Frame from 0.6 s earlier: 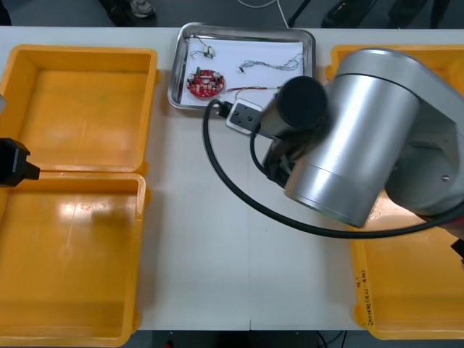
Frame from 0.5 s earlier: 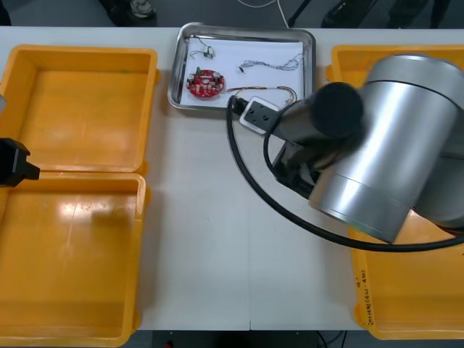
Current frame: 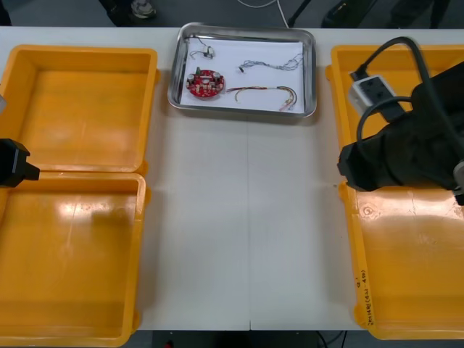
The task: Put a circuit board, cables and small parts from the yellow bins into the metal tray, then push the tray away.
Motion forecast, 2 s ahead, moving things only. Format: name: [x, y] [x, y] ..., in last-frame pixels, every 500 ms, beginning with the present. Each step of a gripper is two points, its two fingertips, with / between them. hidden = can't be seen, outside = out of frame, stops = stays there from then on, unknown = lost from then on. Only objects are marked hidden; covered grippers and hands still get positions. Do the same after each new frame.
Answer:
right gripper: [339, 165]/[341, 173] [401, 154]/[402, 164] [441, 168]/[442, 178] [459, 176]/[460, 185] [459, 177]/[460, 186]

